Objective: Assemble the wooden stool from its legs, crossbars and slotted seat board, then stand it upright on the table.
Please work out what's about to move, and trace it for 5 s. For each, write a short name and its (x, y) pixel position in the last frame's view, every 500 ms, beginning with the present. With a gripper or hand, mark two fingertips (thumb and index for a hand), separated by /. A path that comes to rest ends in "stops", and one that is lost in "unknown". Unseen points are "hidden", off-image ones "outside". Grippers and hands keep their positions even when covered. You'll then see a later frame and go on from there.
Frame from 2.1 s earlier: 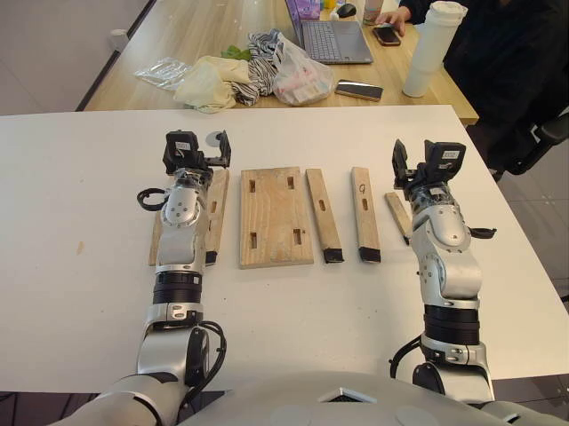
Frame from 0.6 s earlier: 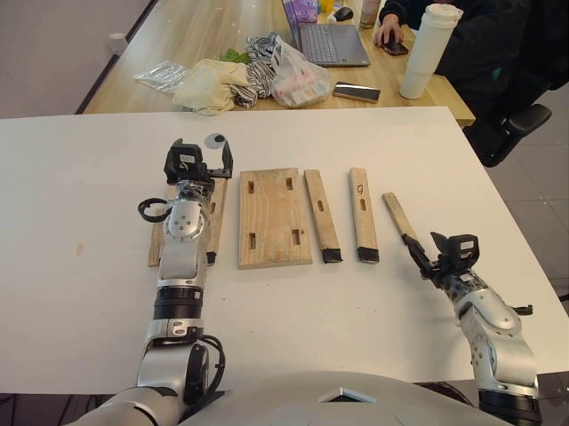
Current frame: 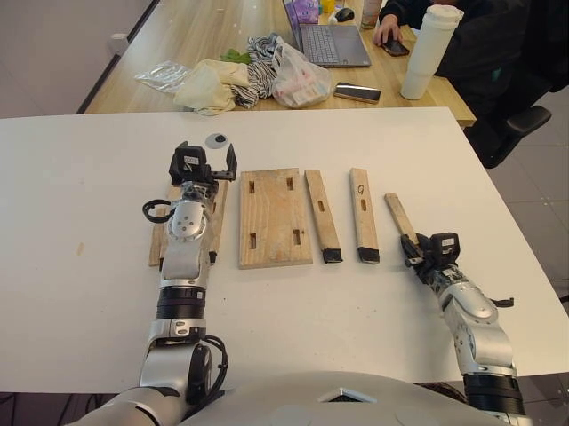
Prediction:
short wooden crossbar with black tape: (402, 218) (366, 173) (317, 144) (300, 143) (301, 143) (275, 149) (179, 165) (152, 185) (156, 194) (160, 199) (176, 188)
wooden leg with black tape: (172, 221) (172, 221) (172, 221) (172, 221) (172, 221) (172, 221) (173, 221) (174, 221) (174, 224) (176, 225) (190, 215)
left gripper: (186, 141)/(231, 143) (260, 134)/(287, 134) (301, 116)/(317, 113) (296, 110)/(311, 107) (294, 114)/(306, 113) (269, 124)/(279, 122) (169, 143)/(177, 140) (142, 164)/(151, 162) (147, 173)/(156, 171) (152, 178)/(162, 176) (170, 167)/(179, 165)
right gripper: (402, 235)/(418, 233) (367, 192)/(383, 189) (323, 168)/(338, 162) (309, 170)/(324, 163) (308, 171)/(326, 162) (310, 176)/(332, 164) (319, 179)/(343, 169) stops

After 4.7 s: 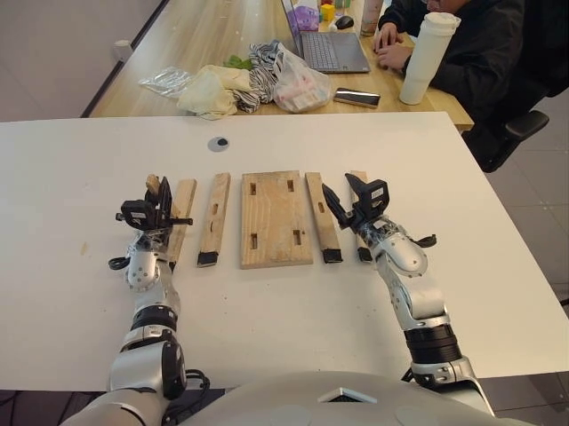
short wooden crossbar with black tape: (164, 199) (185, 180) (186, 180) (185, 180) (178, 166) (203, 108) (256, 112) (262, 117) (280, 132) (280, 154) (293, 174)
wooden leg with black tape: (178, 225) (198, 208) (198, 208) (196, 207) (199, 189) (246, 130) (300, 125) (310, 129) (323, 143) (319, 165) (338, 193)
left gripper: (156, 178)/(165, 176) (180, 160)/(188, 158) (174, 187)/(197, 189) (170, 211)/(202, 215) (184, 208)/(206, 210) (230, 161)/(252, 159) (280, 163)/(295, 162) (288, 169)/(302, 170) (228, 187)/(241, 186) (201, 154)/(213, 150) (196, 150)/(209, 146)
right gripper: (322, 184)/(345, 173) (321, 182)/(344, 171) (322, 184)/(346, 173) (322, 186)/(346, 175) (325, 185)/(347, 174) (334, 164)/(352, 159) (301, 119)/(308, 128) (292, 119)/(301, 122) (305, 139)/(317, 139) (300, 170)/(313, 161) (313, 207)/(325, 185)
hand on the left: (392, 43)/(382, 49) (400, 38)/(391, 43) (397, 36)/(387, 42) (394, 35)/(384, 41) (391, 37)/(382, 43) (389, 33)/(380, 39) (394, 30)/(385, 35) (394, 31)/(384, 37) (399, 37)/(388, 42) (392, 34)/(380, 41) (389, 35)/(378, 43)
hand on the right: (388, 47)/(378, 51) (392, 43)/(382, 47) (391, 41)/(381, 46) (390, 40)/(380, 45) (390, 40)/(380, 46) (389, 38)/(380, 43) (390, 35)/(381, 40) (391, 36)/(382, 41) (427, 9)/(424, 3) (428, 12)/(429, 3) (412, 17)/(413, 9)

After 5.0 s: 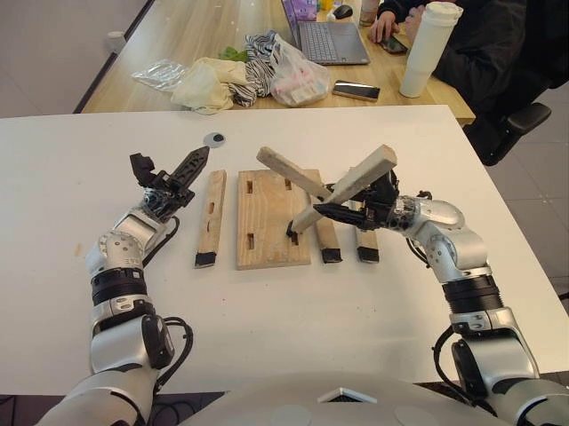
slotted wooden seat board: (272, 218) (277, 219) (269, 218) (261, 217) stops
short wooden crossbar with black tape: (293, 174) (290, 193) (267, 204) (248, 212) (244, 213) stops
wooden leg with black tape: (338, 193) (340, 199) (317, 201) (298, 204) (295, 207) stops
wooden leg with circle mark: (365, 215) (365, 215) (365, 215) (365, 215) (365, 215) (359, 215) (352, 103) (316, 82) (277, 107) (239, 137) (201, 167)
left gripper: (196, 150)/(209, 146) (191, 143)/(204, 138) (201, 149)/(213, 144) (208, 154)/(220, 149) (205, 155)/(216, 150) (204, 155)/(215, 151) (258, 94)/(276, 99) (316, 78)/(335, 81) (294, 102)/(309, 106) (252, 133)/(264, 139) (211, 164)/(218, 172)
right gripper: (313, 207)/(325, 185) (317, 217)/(324, 192) (306, 216)/(314, 184) (305, 215)/(317, 182) (342, 212)/(368, 201) (350, 219)/(375, 216) (351, 142)/(377, 133) (325, 132)/(348, 120) (332, 132)/(351, 121) (349, 130)/(365, 120) (366, 128)/(379, 120)
hand on the right: (412, 17)/(413, 9) (389, 40)/(379, 45) stops

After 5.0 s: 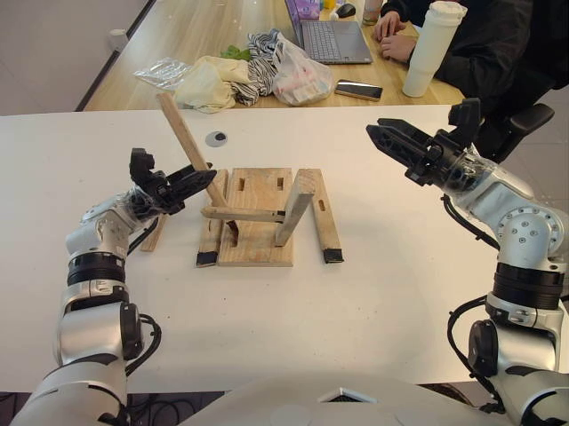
slotted wooden seat board: (257, 217) (257, 214) (257, 210) (255, 209) (253, 210) (256, 211) (264, 211) (287, 206) (294, 203) (301, 196) (301, 190)
short wooden crossbar with black tape: (243, 214) (242, 209) (241, 205) (239, 201) (239, 201) (246, 201) (257, 200) (285, 195) (295, 192) (308, 188) (310, 179)
wooden leg with black tape: (294, 208) (292, 203) (290, 199) (288, 195) (286, 195) (294, 195) (307, 193) (333, 187) (342, 182) (354, 178) (356, 169)
wooden leg with black tape: (324, 216) (324, 216) (324, 216) (324, 216) (324, 216) (324, 216) (324, 216) (329, 216) (334, 215) (342, 211) (349, 206)
wooden leg with circle mark: (201, 167) (186, 181) (171, 196) (182, 189) (184, 186) (191, 191) (205, 194) (238, 191) (252, 188) (263, 182) (266, 175)
left gripper: (211, 164)/(218, 172) (204, 180)/(210, 194) (197, 195)/(203, 216) (204, 188)/(210, 213) (204, 189)/(209, 214) (205, 191)/(216, 219) (213, 192)/(229, 222) (243, 190)/(257, 216) (255, 188)/(269, 213) (265, 183)/(278, 208) (244, 171)/(256, 201)
right gripper: (366, 128)/(379, 120) (365, 132)/(378, 125) (365, 136)/(378, 130) (365, 137)/(379, 131) (366, 141)/(380, 137) (379, 110)/(394, 108) (359, 91)/(380, 81) (246, 127)/(276, 83) (269, 152)/(282, 125) (333, 38)/(374, 13) (485, 4)/(520, 0)
hand on the left: (391, 33)/(381, 39) (393, 36)/(384, 42) (396, 40)/(386, 45) (392, 39)/(382, 45) (390, 39)/(380, 45) (392, 38)/(382, 44) (394, 37)/(384, 43) (399, 40)/(389, 46) (398, 43)/(389, 48) (397, 35)/(389, 40) (389, 32)/(379, 39)
hand on the right: (390, 37)/(380, 43) (392, 40)/(382, 45) (393, 43)/(383, 48) (390, 42)/(380, 47) (388, 43)/(378, 47) (390, 41)/(380, 46) (393, 40)/(384, 45) (397, 42)/(388, 48) (397, 46)/(388, 51) (399, 39)/(390, 44) (389, 35)/(379, 41)

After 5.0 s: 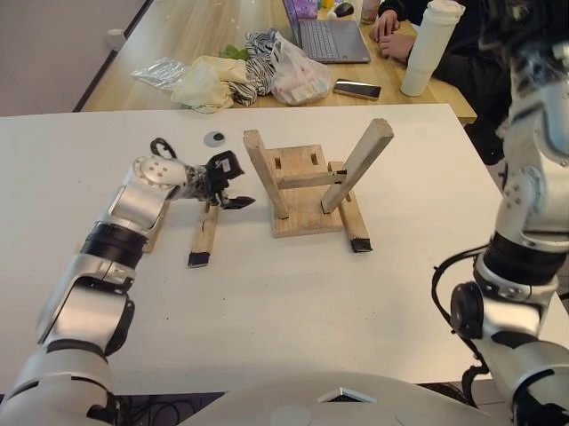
slotted wooden seat board: (301, 190) (305, 196) (306, 212) (307, 216) (305, 221) (300, 239) (298, 240) (300, 234) stops
short wooden crossbar with black tape: (310, 179) (318, 187) (355, 186) (362, 186) (357, 179) (345, 178) (342, 178) (305, 159) (297, 155) stops
wooden leg with black tape: (356, 169) (363, 171) (376, 162) (377, 161) (351, 146) (320, 144) (317, 145) (334, 145) stops
wooden leg with black tape: (349, 206) (349, 205) (367, 198) (370, 196) (371, 195) (377, 194) stops
wooden leg with circle mark: (266, 175) (276, 188) (342, 209) (353, 214) (373, 198) (380, 190) (377, 189) (277, 154) (257, 147) stops
short plain wooden crossbar: (157, 223) (157, 223) (157, 223) hidden hidden (157, 223) hidden hidden (157, 223) (157, 224) (164, 202)
left gripper: (244, 171)/(256, 201) (281, 144)/(303, 161) (302, 216)/(312, 239) (253, 167)/(270, 191) (243, 190)/(251, 220) (238, 245)/(230, 278) (252, 191)/(261, 218) (251, 203)/(259, 230) (163, 212)/(190, 222) (146, 231)/(166, 232) (153, 217)/(169, 216)
right gripper: (485, 4)/(520, 0) (354, 209)/(373, 193) (338, 189)/(358, 170) (360, 225)/(377, 202) (363, 222)/(382, 198) (380, 162)/(405, 140) (344, 274)/(356, 248) (340, 228)/(356, 208) (350, 225)/(369, 206) stops

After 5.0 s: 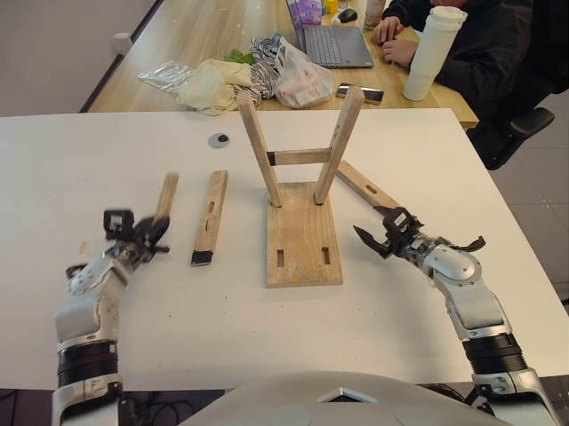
wooden leg with black tape: (337, 145) (337, 145) (337, 145) (337, 145) (337, 145) (337, 145) (336, 144) (335, 144) (335, 144) (340, 144) (349, 145)
wooden leg with black tape: (377, 195) (377, 195) (377, 195) (377, 195) (377, 195) (377, 195) (377, 195) (376, 195) (381, 198) (389, 182) (396, 154)
wooden leg with circle mark: (257, 147) (257, 147) (257, 147) (257, 147) (257, 147) (257, 147) (256, 146) (256, 145) (256, 145) (260, 144) (268, 142)
short plain wooden crossbar: (164, 202) (318, 38) (323, 54) (327, 69) (333, 79) (342, 82) (376, 126) (388, 161) (387, 169) (404, 153) (426, 120)
left gripper: (153, 217)/(169, 216) (284, 65)/(303, 87) (288, 80)/(308, 101) (293, 96)/(312, 116) (295, 106)/(314, 126) (291, 106)/(312, 130) (254, 100)/(282, 120) (228, 97)/(262, 112) (224, 99)/(258, 112) (231, 101)/(262, 112) (245, 104)/(274, 113)
right gripper: (353, 225)/(373, 207) (379, 12)/(398, 18) (368, 9)/(389, 14) (358, 6)/(379, 10) (359, 8)/(379, 11) (375, 16)/(392, 20) (398, 83)/(411, 84) (396, 133)/(406, 132) (389, 145)/(398, 142) (394, 150)/(407, 146) (401, 149)/(419, 145)

